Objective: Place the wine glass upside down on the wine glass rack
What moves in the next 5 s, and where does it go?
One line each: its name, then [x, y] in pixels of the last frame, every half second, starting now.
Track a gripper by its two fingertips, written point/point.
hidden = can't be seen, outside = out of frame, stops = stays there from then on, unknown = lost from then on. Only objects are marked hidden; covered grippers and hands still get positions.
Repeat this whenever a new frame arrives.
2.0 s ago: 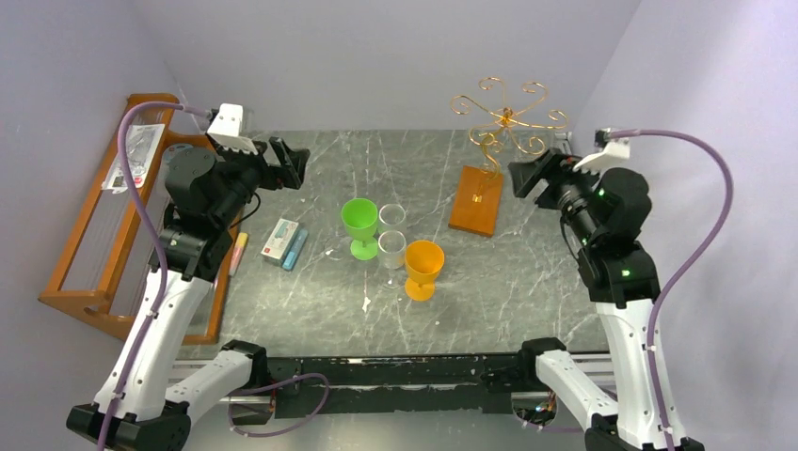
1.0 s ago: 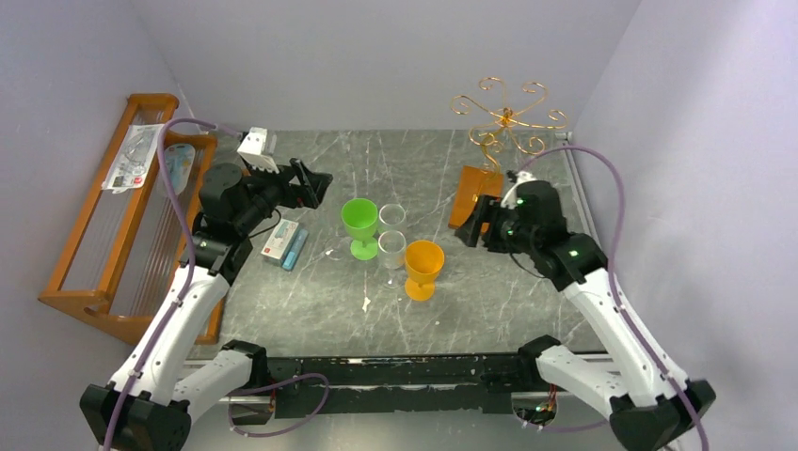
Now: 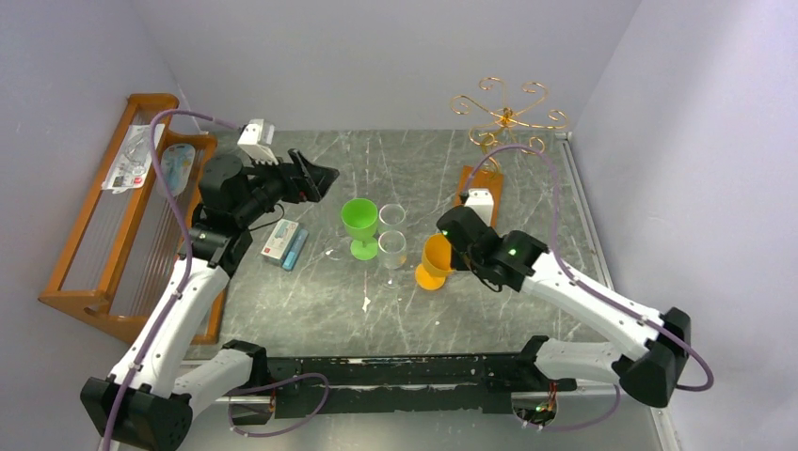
orange wine glass: [435, 260] [445, 204] [402, 176] [385, 172] [379, 174] [378, 174] [382, 156] [393, 151] [404, 164] [405, 174] [405, 175]
robot's left gripper: [307, 168]/[335, 171] [319, 163]/[337, 161] [342, 176]/[342, 162] [368, 179]/[358, 161] [360, 157]/[351, 151] [357, 154]/[357, 154] [356, 134]/[356, 134] [397, 137]/[398, 137] [408, 148]/[408, 149] [406, 165]/[406, 166] [407, 165]/[407, 166]
robot's right gripper: [459, 253]/[459, 253] [471, 200]/[471, 200] [432, 173]/[432, 173] [412, 169]/[412, 169] [407, 175]/[407, 175] [407, 180]/[407, 180] [424, 198]/[447, 192] [448, 161]/[478, 171] [421, 144]/[445, 154] [422, 136]/[434, 144] [409, 146]/[414, 151]

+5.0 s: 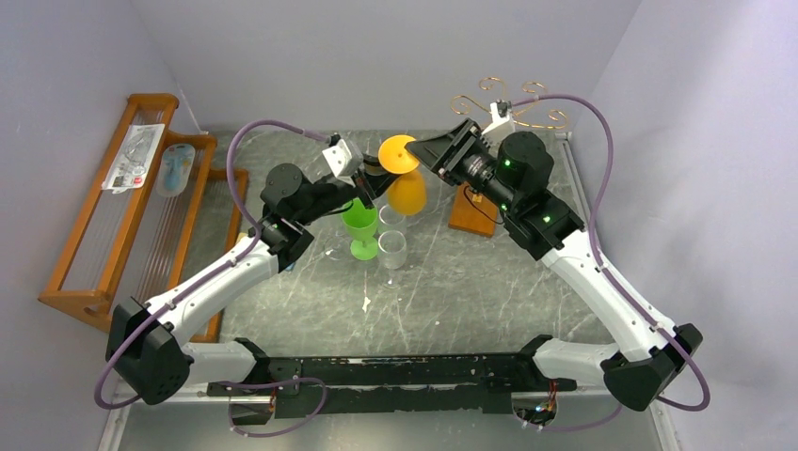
orange wine glass: [404, 177] [418, 157] [435, 147] [456, 141] [467, 138] [468, 136] [468, 133] [468, 130] [466, 131] [463, 130] [458, 128]
robot's left gripper: [406, 165]/[407, 166] [389, 154]/[409, 183] [371, 158]/[393, 183] [358, 172]/[381, 193] [352, 178]/[376, 195] [350, 179]/[375, 194] [349, 180]/[374, 194] [346, 180]/[371, 191] stops
robot's right gripper: [409, 145]/[416, 151] [418, 131]/[418, 131] [437, 116]/[437, 116] [465, 107]/[465, 107] [477, 105]/[477, 105] [480, 102]/[480, 102] [484, 99]/[484, 99] [484, 97]/[484, 97] [480, 97]/[480, 97] [475, 94]/[475, 94] [464, 94]/[464, 94]

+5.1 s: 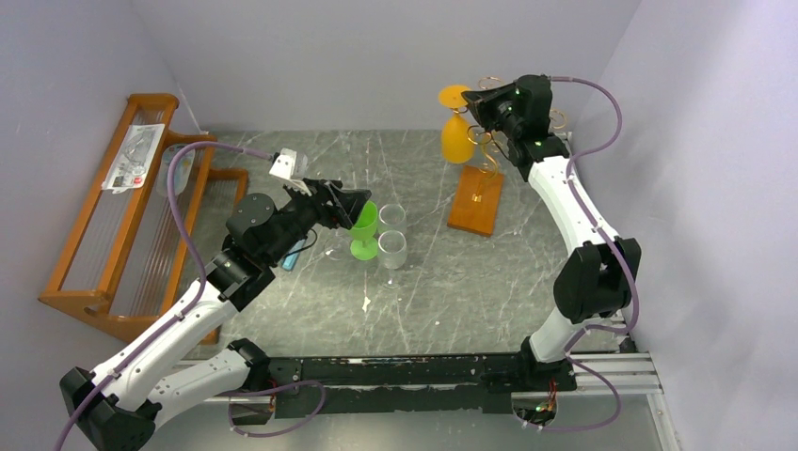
robot's left gripper: [342, 182]/[368, 191] [342, 182]/[368, 191] [341, 183]/[368, 191] [335, 189]/[364, 197] [326, 201]/[358, 213] [364, 232]/[382, 247] [373, 209]/[393, 222] [389, 210]/[404, 220] [397, 211]/[412, 220] [404, 216]/[412, 221] [414, 217]/[416, 218]
robot's right gripper: [464, 94]/[464, 94] [467, 96]/[467, 97] [470, 94]/[473, 103] [481, 100]/[489, 115] [501, 128]/[518, 139] [489, 206]/[507, 210] [478, 237]/[491, 245] [480, 236]/[493, 246] [478, 248]/[489, 257] [475, 249]/[487, 259] [475, 240]/[485, 252]

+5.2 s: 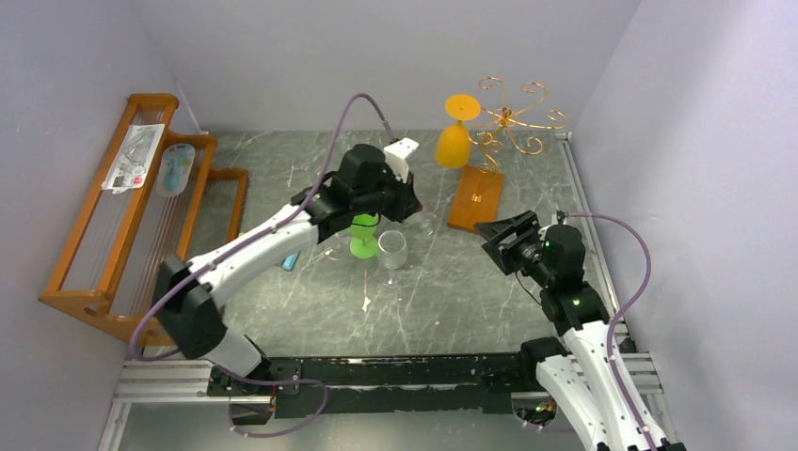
clear wine glass: [410, 213] [431, 210] [444, 210] [451, 208] [450, 206] [459, 206] [479, 210] [490, 204] [488, 178] [485, 163] [480, 161]
robot's left gripper: [420, 206]/[421, 207] [419, 208]/[420, 209] [435, 205]/[436, 205] [442, 210]/[443, 211] [439, 209]/[439, 210] [432, 208]/[441, 220] [404, 202]/[420, 219] [402, 200]/[424, 219] stops
robot's right gripper: [477, 226]/[485, 243] [492, 198]/[487, 220] [482, 191]/[477, 212] [464, 195]/[462, 204] [462, 198]/[461, 202] [472, 196]/[471, 199] [494, 201]/[494, 203] [495, 189]/[498, 189] [495, 161]/[499, 161] [485, 150]/[488, 150] [479, 146]/[482, 146]

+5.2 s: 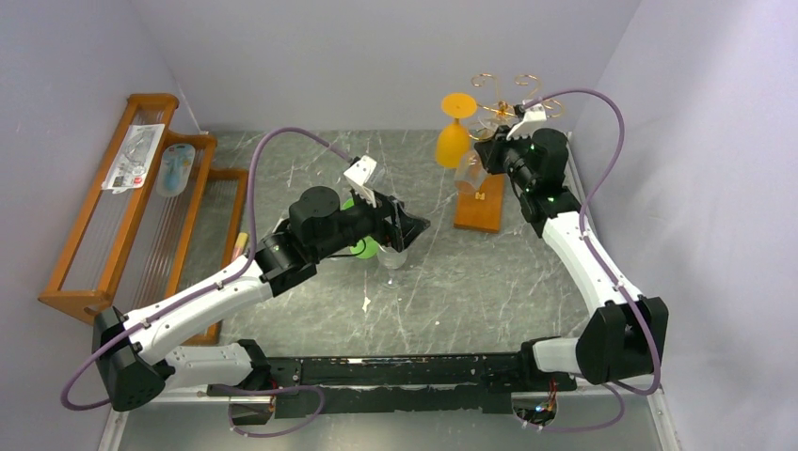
clear wine glass: [478, 161] [474, 160] [480, 163] [486, 168] [491, 173] [493, 178] [491, 181] [492, 184] [506, 166] [500, 154] [488, 145]
robot's left gripper: [405, 204]/[429, 222] [408, 203]/[432, 220] [420, 178]/[447, 187] [445, 147]/[462, 147] [472, 154]/[487, 150] [484, 158]/[494, 151] [486, 154]/[492, 149] [493, 164]/[494, 163] [504, 146]/[504, 145] [501, 133]/[501, 132] [491, 121]/[491, 120]
robot's right gripper: [477, 143]/[480, 143] [473, 144]/[476, 143] [484, 144]/[487, 144] [488, 153]/[491, 153] [494, 155]/[497, 154] [491, 167]/[494, 166] [486, 174]/[489, 172] [487, 175]/[490, 173] [492, 172]/[518, 162] [521, 163]/[555, 157] [536, 160]/[569, 157]

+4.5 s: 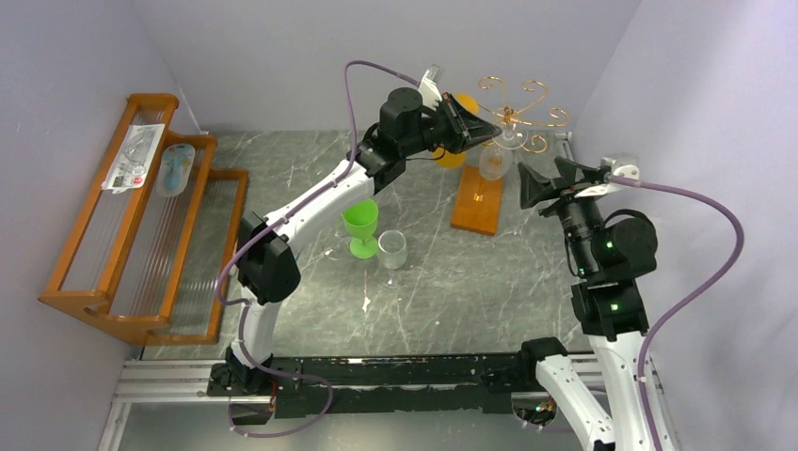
clear wine glass: [500, 153] [487, 145] [478, 142] [475, 145] [476, 152] [480, 156] [479, 163] stops
robot's left gripper: [501, 131]/[502, 131] [490, 120]/[490, 120] [481, 120]/[481, 119] [475, 119]/[475, 119] [472, 125]/[472, 125] [479, 134]/[479, 134] [487, 136]/[488, 134] [484, 140]/[495, 129] [473, 158]/[487, 143] [429, 197]/[452, 198] [380, 209]/[400, 226]
robot's right gripper: [523, 162]/[556, 156] [536, 160]/[569, 157] [537, 160]/[569, 158] [536, 160]/[567, 161] [543, 158]/[573, 162] [545, 157]/[575, 163] [549, 158]/[578, 165] [553, 157]/[580, 166] [560, 165]/[582, 183] [545, 193]/[565, 209] [514, 231]/[530, 245]

